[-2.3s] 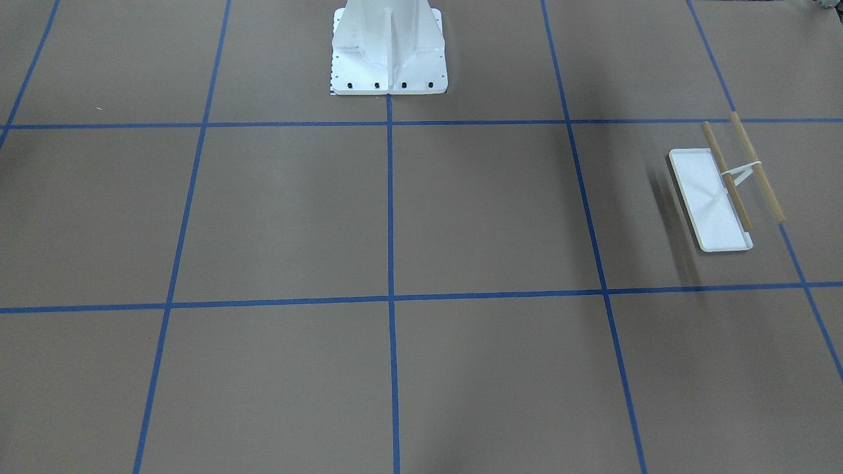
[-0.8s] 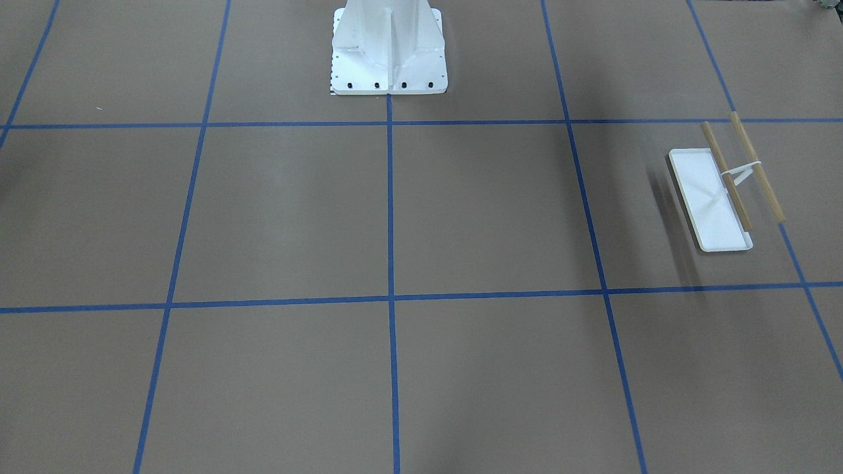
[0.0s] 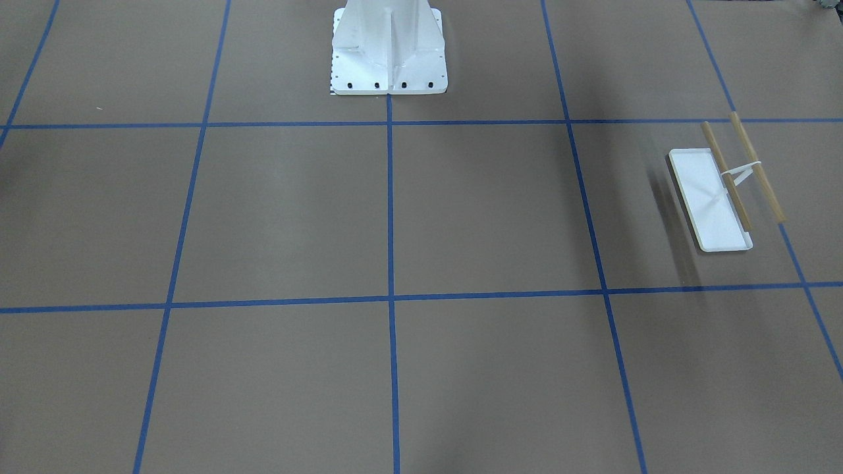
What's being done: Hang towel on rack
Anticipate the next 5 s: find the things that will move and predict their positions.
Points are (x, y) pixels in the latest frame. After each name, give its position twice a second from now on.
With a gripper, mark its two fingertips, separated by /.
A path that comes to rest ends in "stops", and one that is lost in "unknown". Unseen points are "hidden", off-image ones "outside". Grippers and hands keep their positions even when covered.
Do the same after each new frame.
blue towel: hidden hidden hidden hidden hidden hidden hidden (106, 230) (224, 217) (308, 214) (358, 220)
robot's left gripper: outside outside outside outside outside outside (816, 186)/(785, 184) (742, 199)/(715, 205) (685, 204)/(659, 215) (589, 178)/(575, 208) (503, 161)/(500, 202)
robot's right gripper: outside outside outside outside outside outside outside (100, 183)/(98, 183) (218, 176)/(216, 177) (309, 169)/(307, 170) (360, 184)/(359, 184)

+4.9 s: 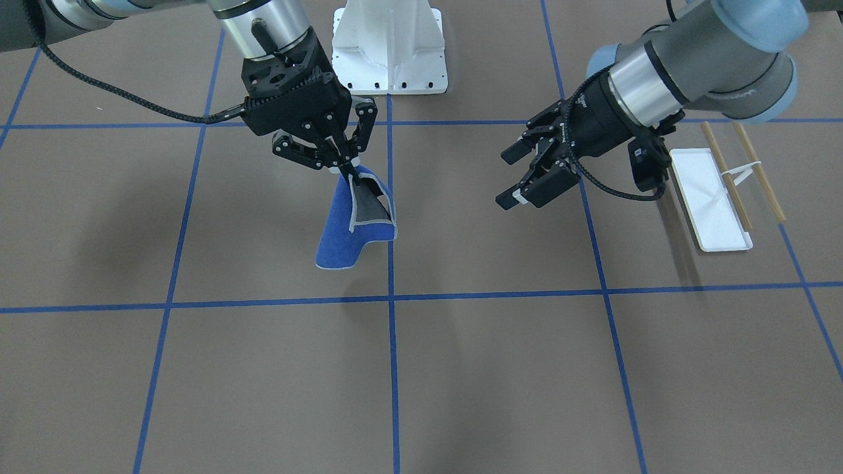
blue towel: (356, 220) (378, 219) (401, 219) (406, 213) (405, 206) (404, 199) (411, 197) (419, 196) (428, 197) (438, 202) (455, 211)
robot's left gripper: (510, 163)/(505, 203) (463, 152)/(463, 194) (453, 153)/(454, 194) (456, 156)/(459, 198) (456, 157)/(462, 200) (451, 156)/(457, 199) (446, 152)/(452, 196) (442, 156)/(446, 192) (440, 171)/(441, 179) (442, 173)/(442, 174) (464, 196)/(464, 197)
robot's right gripper: (356, 183)/(355, 184) (388, 183)/(387, 184) (416, 177)/(415, 178) (417, 165)/(416, 166) (419, 157)/(417, 158) (425, 153)/(423, 154) (435, 145)/(433, 146) (447, 136)/(446, 138) (447, 139)/(445, 140) (438, 148)/(434, 151) (404, 142)/(359, 171)

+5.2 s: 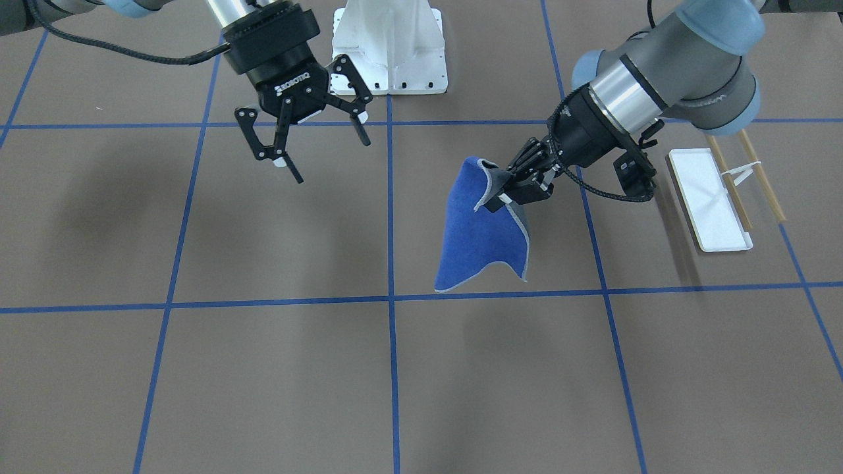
blue towel: (482, 226) (563, 218) (643, 210) (724, 201) (744, 185) (758, 167) (764, 163) (766, 167) (766, 170) (764, 170) (756, 172)
robot's left gripper: (491, 207)/(491, 208) (587, 203)/(586, 204) (710, 192)/(709, 192) (749, 181)/(748, 181) (762, 157)/(761, 156) (782, 138)/(782, 138) (796, 140)/(795, 140) (797, 146)/(797, 145) (798, 149)/(797, 149) (794, 147)/(794, 147) (797, 146)/(792, 144)
robot's right gripper: (368, 147)/(307, 181) (272, 212)/(209, 234) (217, 262)/(156, 277) (212, 278)/(152, 290) (199, 283)/(139, 295) (160, 285)/(98, 298) (149, 286)/(86, 299) (142, 285)/(79, 298) (133, 285)/(70, 297) stops

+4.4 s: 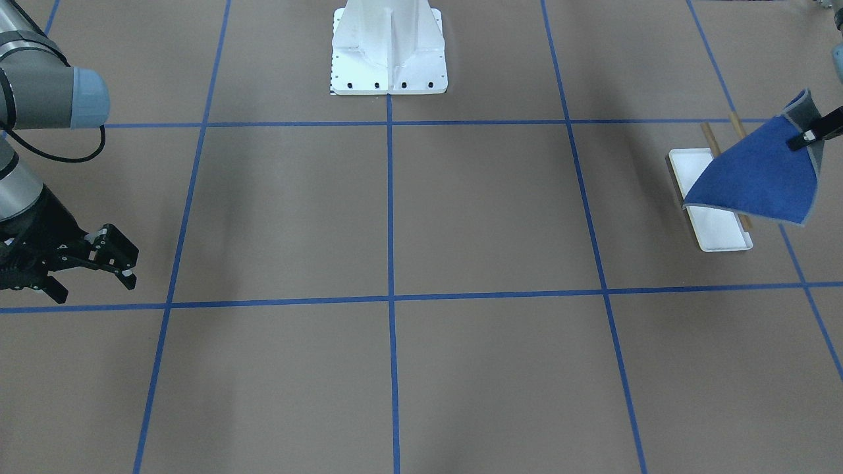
blue towel: (765, 170) (758, 172) (751, 174) (736, 179) stops
robot's left gripper: (795, 148)/(795, 148) (795, 146)/(792, 146) (814, 150)/(803, 145) outside outside outside outside outside outside stops
robot's right gripper: (133, 285)/(70, 297) (132, 285)/(69, 297) (130, 283)/(67, 296) (116, 282)/(54, 294) (6, 266)/outside outside outside outside outside outside outside

